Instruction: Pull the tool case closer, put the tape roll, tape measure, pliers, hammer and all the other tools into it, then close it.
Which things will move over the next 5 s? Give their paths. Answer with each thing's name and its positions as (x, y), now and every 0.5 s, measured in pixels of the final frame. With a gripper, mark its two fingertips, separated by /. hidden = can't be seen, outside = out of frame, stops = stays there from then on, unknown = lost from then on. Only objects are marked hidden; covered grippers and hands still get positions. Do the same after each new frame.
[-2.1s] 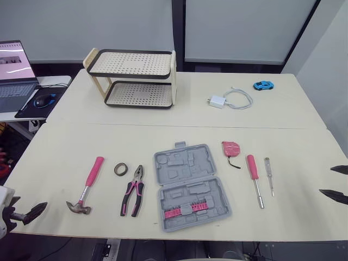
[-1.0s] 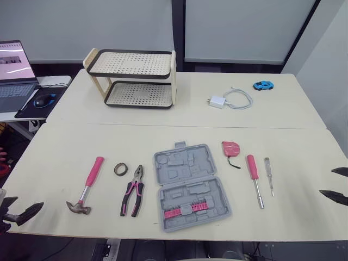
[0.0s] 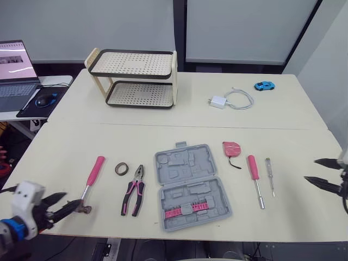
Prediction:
grey plastic tool case: (191, 188) (191, 188) (191, 188) (191, 188) (193, 189) (193, 194) (193, 198) (194, 198) (194, 201) (195, 204) (195, 209)
left gripper: (67, 193)/(82, 200) (144, 190)/(145, 192) (155, 190)/(156, 192) (159, 186)/(159, 188) (164, 184)/(164, 185) (165, 187)/(165, 188) (165, 191)/(165, 192) (166, 190)/(166, 191) (166, 192)/(167, 193) (167, 195)/(167, 196) (166, 198)/(167, 200)
right gripper: (314, 161)/(303, 177) (254, 169)/(253, 174) (229, 174)/(229, 175) (221, 176)/(221, 177) (218, 178)/(218, 179) (218, 187)/(218, 188) (219, 192)/(219, 193) (220, 194)/(220, 195) (220, 195)/(220, 196) (222, 197)/(222, 198) (222, 203)/(222, 204)

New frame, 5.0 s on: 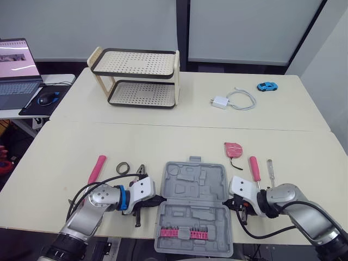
left gripper: (166, 198)/(167, 200) (166, 202)/(166, 203) (166, 203)/(166, 204) (161, 200)/(161, 202) (142, 186)/(142, 188) (77, 184)/(85, 192) (45, 195)/(62, 210) (63, 185)/(77, 202) (94, 174)/(102, 190) (120, 166)/(123, 181) (123, 164)/(129, 179)
right gripper: (222, 203)/(222, 204) (222, 205)/(222, 206) (222, 206)/(222, 207) (226, 205)/(226, 206) (247, 197)/(247, 198) (294, 183)/(292, 191) (303, 174)/(299, 195) (276, 165)/(272, 193) (240, 165)/(238, 195) (211, 166)/(211, 197) (211, 166)/(210, 198)

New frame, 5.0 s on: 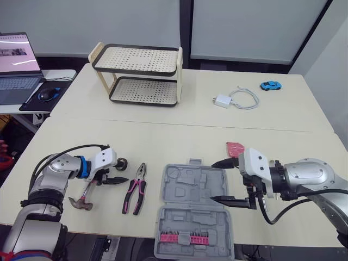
black tape roll: (121, 164) (122, 165) (123, 165) (144, 169) (164, 172) (170, 172) stops
left gripper: (123, 164)/(129, 179) (126, 161)/(127, 176) (127, 165)/(127, 169) (146, 170)/(147, 173) (166, 174)/(166, 178) (173, 173)/(173, 177) (174, 173)/(174, 177) (175, 173)/(175, 176) (177, 171)/(176, 173) (178, 169)/(177, 171) (177, 168)/(177, 175)
right gripper: (211, 166)/(210, 198) (210, 169)/(208, 201) (208, 169)/(206, 201) (212, 167)/(208, 197) (217, 165)/(210, 194) (216, 164)/(208, 190) (216, 164)/(208, 191) (217, 164)/(208, 191) stops

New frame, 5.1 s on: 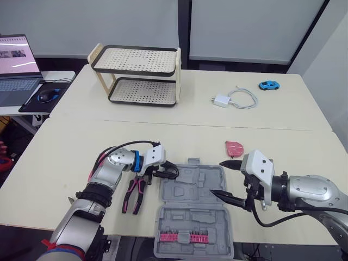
pink tape measure: (233, 150) (233, 150) (233, 150) (233, 150) (233, 150) (233, 150) (233, 150) (233, 150) (233, 150) (233, 157) (240, 183)
left gripper: (177, 167)/(177, 176) (177, 167)/(177, 175) (128, 155)/(131, 164) (73, 186)/(84, 198) (61, 198)/(75, 215) (119, 168)/(126, 192) (166, 158)/(166, 187) (175, 162)/(174, 192) (177, 159)/(176, 189) (181, 161)/(179, 192) (180, 175)/(176, 208)
right gripper: (219, 164)/(210, 190) (219, 166)/(210, 192) (261, 164)/(249, 187) (301, 179)/(287, 202) (304, 180)/(290, 202) (257, 163)/(247, 175) (230, 161)/(225, 162) (234, 158)/(228, 161) (233, 158)/(231, 160) (238, 164)/(235, 165) (247, 193)/(244, 194)

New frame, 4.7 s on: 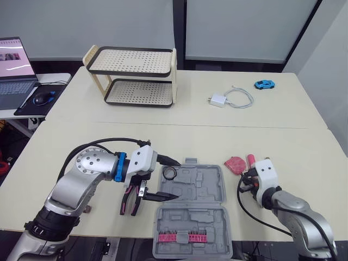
pink tape measure: (235, 165) (243, 195) (246, 209) (246, 213) (246, 217) (247, 219) (247, 219) (247, 219) (253, 203) (232, 178) (220, 180)
left gripper: (181, 165)/(179, 197) (180, 181)/(174, 215) (181, 195)/(171, 231) (182, 196)/(172, 233) (184, 197)/(173, 235) (184, 201)/(173, 240) (183, 205)/(172, 244) (183, 205)/(172, 244) (174, 192)/(167, 228) (166, 172)/(165, 203) (167, 170)/(167, 201)
right gripper: (243, 173)/(241, 175) (249, 207)/(247, 208) (248, 223)/(246, 224) (256, 223)/(253, 233) (264, 224)/(260, 242) (257, 215)/(257, 241) (248, 206)/(252, 236) (244, 207)/(248, 232) (248, 192)/(251, 216) (229, 169)/(232, 189) (218, 170)/(221, 189)

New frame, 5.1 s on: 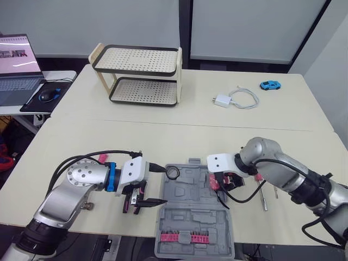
pink tape measure: (219, 181) (215, 178) (214, 177) stops
left gripper: (167, 171)/(167, 201) (170, 172)/(170, 202) (170, 170)/(170, 200) (170, 169)/(171, 198) (170, 167)/(171, 197) (170, 167)/(171, 197) (170, 167)/(171, 196) (122, 166)/(132, 186) (63, 165)/(83, 174) (44, 203)/(64, 213) (46, 202)/(66, 213)
right gripper: (216, 172)/(219, 190) (213, 169)/(215, 187) (212, 167)/(214, 185) (212, 166)/(213, 182) (210, 166)/(212, 177) (212, 168)/(213, 178) (214, 169)/(214, 178) (236, 165)/(235, 174) (264, 160)/(261, 169) (309, 190)/(302, 206) (308, 189)/(299, 213)

